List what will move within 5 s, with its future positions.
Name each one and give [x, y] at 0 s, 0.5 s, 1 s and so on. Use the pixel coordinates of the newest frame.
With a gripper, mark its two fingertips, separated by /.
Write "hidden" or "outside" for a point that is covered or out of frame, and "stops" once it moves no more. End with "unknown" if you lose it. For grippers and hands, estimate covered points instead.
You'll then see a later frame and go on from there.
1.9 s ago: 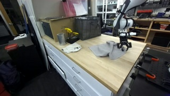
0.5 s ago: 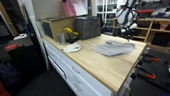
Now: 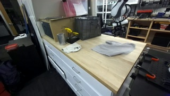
gripper: [123, 35]/[115, 37] [115, 35]/[108, 36] [113, 37]/[106, 37] [111, 38]/[106, 39] [109, 38]/[106, 39] [111, 40]/[105, 40] [109, 41]/[107, 41] [109, 41]/[109, 41] [110, 40]/[108, 41] [111, 40]/[108, 41] [110, 41]/[108, 41]

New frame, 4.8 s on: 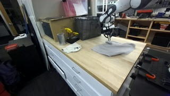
gripper: [110, 40]/[109, 41] [109, 41]/[105, 41] [109, 40]/[104, 41] [111, 40]/[104, 41] [110, 43]/[105, 43] [110, 43]/[108, 43] [110, 42]/[110, 42] [110, 39]/[110, 39] [111, 38]/[110, 38] [112, 37]/[108, 37] [113, 37]/[107, 37]

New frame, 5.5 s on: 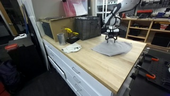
gripper: [114, 43]/[108, 43] [118, 44]/[111, 45] [117, 42]/[111, 43] [114, 42]/[109, 42] [112, 40]/[111, 40] [110, 42]/[110, 42] [109, 41]/[109, 41] [109, 40]/[109, 40] [108, 39]/[108, 39] [108, 36]/[108, 36] [113, 35]/[111, 35]

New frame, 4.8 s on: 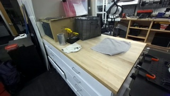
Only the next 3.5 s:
gripper: [111, 35]/[110, 35] [116, 40]/[111, 41] [117, 40]/[110, 41] [122, 36]/[116, 37] [123, 35]/[117, 36] [114, 30]/[108, 31] [115, 24]/[110, 24] [118, 20]/[114, 20]

